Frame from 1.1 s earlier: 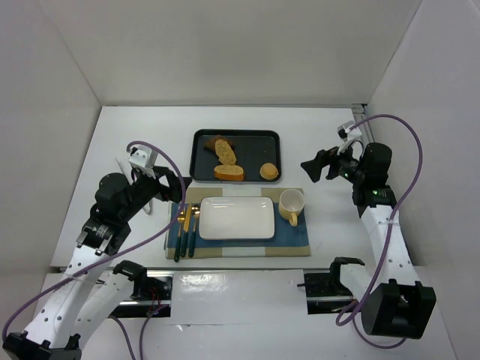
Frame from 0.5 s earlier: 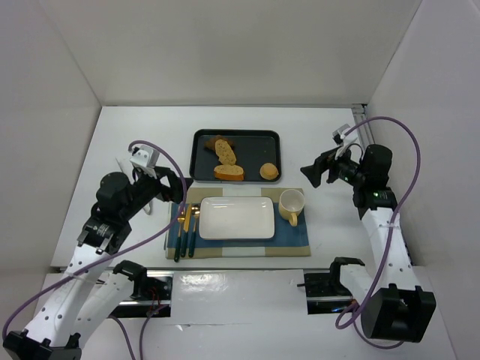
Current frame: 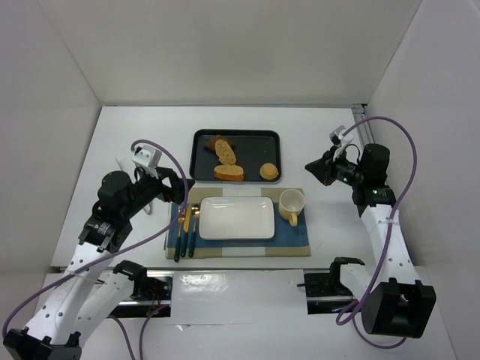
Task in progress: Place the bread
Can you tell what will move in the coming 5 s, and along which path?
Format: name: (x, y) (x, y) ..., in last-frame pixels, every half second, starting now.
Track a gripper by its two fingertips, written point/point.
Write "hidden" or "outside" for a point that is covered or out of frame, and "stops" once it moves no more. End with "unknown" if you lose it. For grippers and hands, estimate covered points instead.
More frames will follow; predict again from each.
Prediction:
metal tongs: (139, 182) (139, 182) (139, 182) (139, 182) (139, 182) (140, 182) (146, 179) (172, 161) (196, 164) (198, 164) (202, 164)
left gripper: (195, 181)/(182, 204) (179, 185)/(162, 189) (162, 183)/(139, 193) (157, 186)/(121, 202) (156, 186)/(122, 198) (156, 188)/(127, 196) (154, 186)/(141, 190) (176, 170)/(168, 175) (192, 172)/(185, 163) (195, 172)/(188, 163) (198, 172)/(191, 164)
right gripper: (305, 166)/(323, 184) (282, 170)/(296, 184) (279, 175)/(295, 189) stops

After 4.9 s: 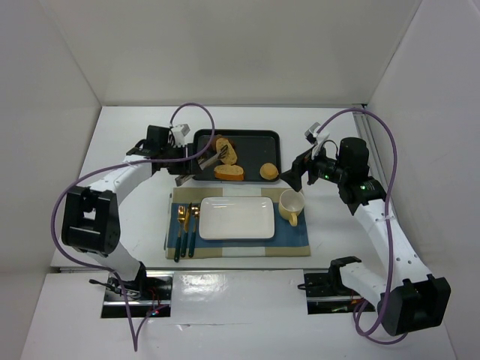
metal tongs: (202, 164) (202, 164) (203, 164) (203, 164) (203, 193) (203, 215) (201, 226) (197, 219) (174, 196) (142, 170) (139, 187)
oval seeded bread slice: (227, 151) (229, 150) (231, 149) (232, 146) (237, 173) (237, 199) (235, 208) (237, 206) stops
left gripper: (198, 172)/(191, 164) (199, 172)/(193, 166) (199, 172)/(192, 166) (198, 173)/(191, 166) (197, 203)/(191, 197) (197, 226)/(191, 218) (197, 236)/(191, 228) (193, 230)/(186, 220) (176, 209)/(165, 204) (153, 185)/(135, 191) (152, 195)/(127, 202)

